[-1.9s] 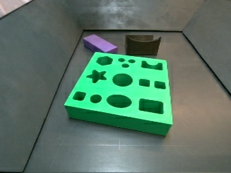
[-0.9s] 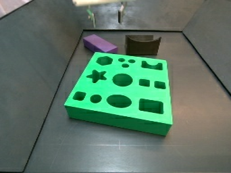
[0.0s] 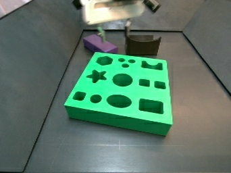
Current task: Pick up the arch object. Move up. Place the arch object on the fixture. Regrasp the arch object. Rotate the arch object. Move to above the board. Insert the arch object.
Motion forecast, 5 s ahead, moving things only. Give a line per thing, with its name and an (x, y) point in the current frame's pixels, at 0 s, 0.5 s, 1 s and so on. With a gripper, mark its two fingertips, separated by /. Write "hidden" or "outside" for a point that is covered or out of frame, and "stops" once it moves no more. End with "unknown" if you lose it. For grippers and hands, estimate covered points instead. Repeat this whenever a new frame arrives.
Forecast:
purple arch block: (100, 45) (100, 45) (100, 45) (100, 45) (100, 46) (99, 46) (99, 46) (99, 46) (99, 41) (99, 34) (100, 28)
gripper: (124, 39)/(105, 43) (117, 40)/(98, 45) (121, 43)/(104, 48) (118, 46)/(99, 51) (113, 51)/(95, 57) (108, 54)/(100, 56) (109, 53)/(101, 56) (108, 54)/(100, 56) (109, 51)/(101, 53) (109, 42)/(101, 44) (110, 34)/(101, 37)

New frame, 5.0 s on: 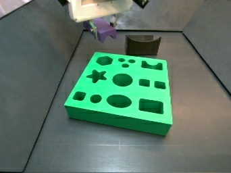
purple arch block: (100, 28) (100, 18) (100, 8) (102, 1) (114, 0) (124, 0) (133, 1) (145, 3) (147, 6) (146, 11) (145, 23)
gripper: (110, 34)/(101, 37) (110, 25)/(101, 28) (109, 14)/(100, 17) (113, 7)/(102, 9) (121, 8)/(109, 7) (130, 9)/(118, 7) (139, 8)/(127, 8) (154, 9)/(142, 8) (155, 8)/(143, 8) (155, 8)/(143, 8) (153, 26)/(141, 26)

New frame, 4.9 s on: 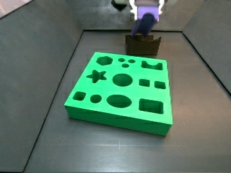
purple arch block: (145, 22) (144, 29) (144, 37) stops
gripper: (153, 23)/(142, 23) (151, 36)/(141, 36) (159, 35)/(135, 34) (164, 13)/(137, 12) outside outside outside outside outside outside outside

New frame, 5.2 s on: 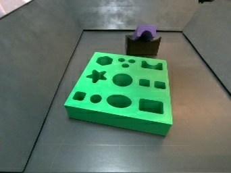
purple arch block: (144, 37) (144, 37) (144, 37) (144, 37) (144, 37) (144, 37) (144, 37) (144, 37) (142, 34) (137, 22) (131, 6)
gripper: outside outside outside outside outside outside (162, 2)/(136, 0) (158, 22)/(135, 21) (152, 35)/(139, 36) (144, 21)/(134, 21) (137, 2)/(126, 2)

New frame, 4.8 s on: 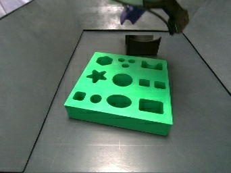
purple arch block: (134, 9) (126, 0) (115, 0) (103, 0) (105, 0) (108, 0) (105, 2) (103, 4) stops
gripper: (140, 10)/(129, 10) outside outside outside outside outside outside outside outside outside outside

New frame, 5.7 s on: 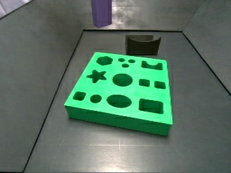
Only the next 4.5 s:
purple arch block: (101, 5) (101, 5) (101, 5) (101, 12) (102, 24) (102, 33) stops
gripper: outside outside outside (96, 1)/(108, 1) (97, 22)/(108, 23) (98, 24)/(108, 24) (98, 24)/(108, 24) (92, 19)/(115, 19) (89, 1)/(114, 1) (89, 2)/outside

